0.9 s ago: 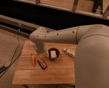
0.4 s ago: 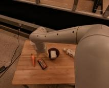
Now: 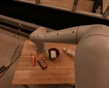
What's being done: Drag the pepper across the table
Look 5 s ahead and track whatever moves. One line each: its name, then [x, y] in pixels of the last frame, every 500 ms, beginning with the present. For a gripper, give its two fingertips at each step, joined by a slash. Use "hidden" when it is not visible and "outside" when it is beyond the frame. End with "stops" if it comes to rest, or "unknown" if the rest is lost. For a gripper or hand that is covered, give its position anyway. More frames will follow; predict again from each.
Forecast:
robot's right gripper: [38, 58]/[49, 57] [38, 58]/[49, 57] [38, 58]/[49, 57] [38, 58]/[49, 57] [39, 58]/[50, 57] [38, 59]/[48, 57] [32, 61]/[42, 58] [29, 64]/[38, 60] [26, 67]/[36, 63] [27, 67]/[36, 64] [29, 67]/[37, 64]

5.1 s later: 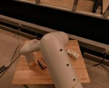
orange pepper: [33, 60] [34, 61] [33, 62] [33, 66] [32, 73] [30, 80] [29, 85] hidden hidden hidden hidden
robot's right gripper: [29, 67]/[37, 64] [33, 66]/[35, 65] [33, 67]/[35, 66] [33, 70]/[35, 69] [31, 77]/[34, 76] [31, 85]/[33, 83] outside outside outside outside outside

